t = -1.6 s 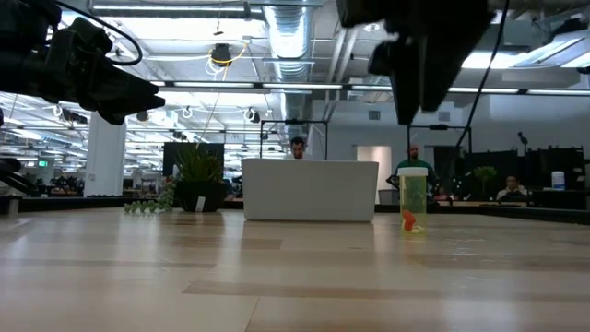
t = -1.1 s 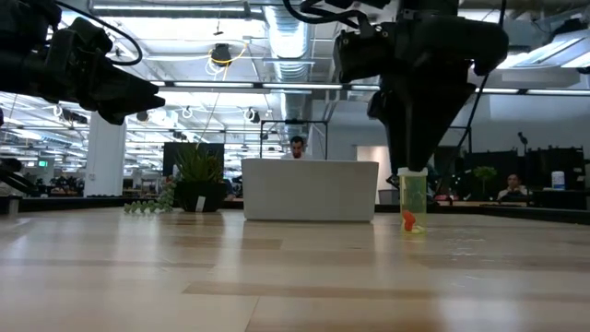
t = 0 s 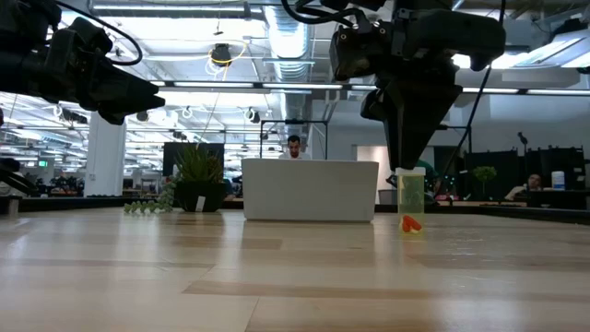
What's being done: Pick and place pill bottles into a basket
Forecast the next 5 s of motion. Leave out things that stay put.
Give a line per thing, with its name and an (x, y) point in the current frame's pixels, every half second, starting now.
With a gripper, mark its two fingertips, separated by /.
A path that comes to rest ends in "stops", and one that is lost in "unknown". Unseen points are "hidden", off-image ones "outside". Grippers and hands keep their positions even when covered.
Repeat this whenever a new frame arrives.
yellow pill bottle with white cap: (411, 201) (413, 201) (414, 201) (413, 201) (401, 183) (354, 142) (321, 121) hidden hidden hidden hidden
robot's right gripper: (406, 168)/(399, 171) (416, 168)/(400, 175) (421, 172)/(401, 179) (426, 193)/(411, 196) (415, 187)/(406, 190) (352, 123)/(347, 128) (323, 119)/(322, 124) (322, 153)/(320, 156) (315, 187)/(312, 190) (309, 176)/(305, 180) (309, 163)/(304, 169)

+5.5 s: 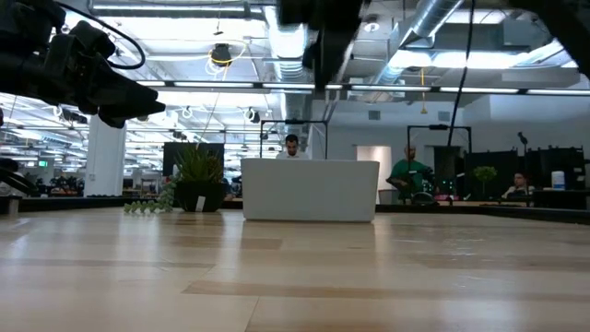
light blue pill bottle: hidden hidden hidden hidden hidden hidden hidden (540, 132) (382, 98) (360, 125) (352, 146)
robot's right gripper: (327, 72)/(320, 90) outside outside/(543, 26) outside outside outside outside (543, 112)/(539, 123) (381, 87)/(383, 96) (361, 116)/(361, 121) (352, 140)/(352, 145)

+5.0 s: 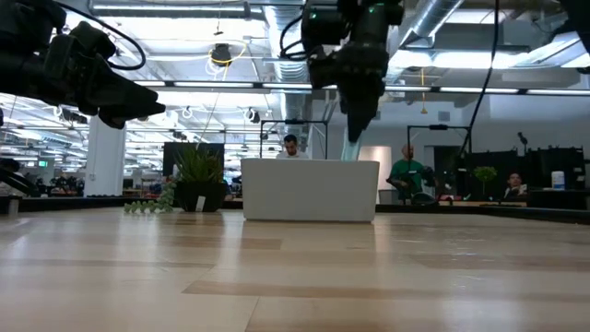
robot's right gripper: (352, 140)/(352, 145) (350, 159)/(349, 163) (348, 172)/(347, 175) (345, 173)/(344, 176) (342, 173)/(341, 176) (341, 172)/(341, 177) (330, 141)/(330, 149) (322, 3)/(319, 25) outside outside outside

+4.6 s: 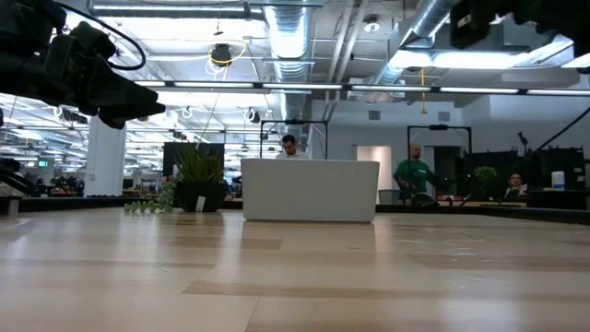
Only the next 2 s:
robot's right gripper: outside outside outside (555, 43)/(514, 58) (511, 90)/(485, 98)

